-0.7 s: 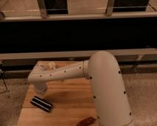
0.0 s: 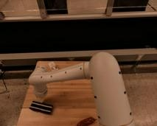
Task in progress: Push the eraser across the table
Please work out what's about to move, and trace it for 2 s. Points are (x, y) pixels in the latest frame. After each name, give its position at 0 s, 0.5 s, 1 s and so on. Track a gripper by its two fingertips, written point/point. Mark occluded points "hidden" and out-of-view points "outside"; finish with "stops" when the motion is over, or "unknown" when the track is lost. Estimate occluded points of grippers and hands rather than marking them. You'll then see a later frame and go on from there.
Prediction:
black eraser with white stripes: (41, 108) (41, 110) (42, 112) (42, 114) (41, 118)
robot's right gripper: (39, 108)/(39, 108) (40, 111)/(39, 110) (40, 112)/(39, 112) (40, 115)/(39, 114) (40, 118)/(39, 118)

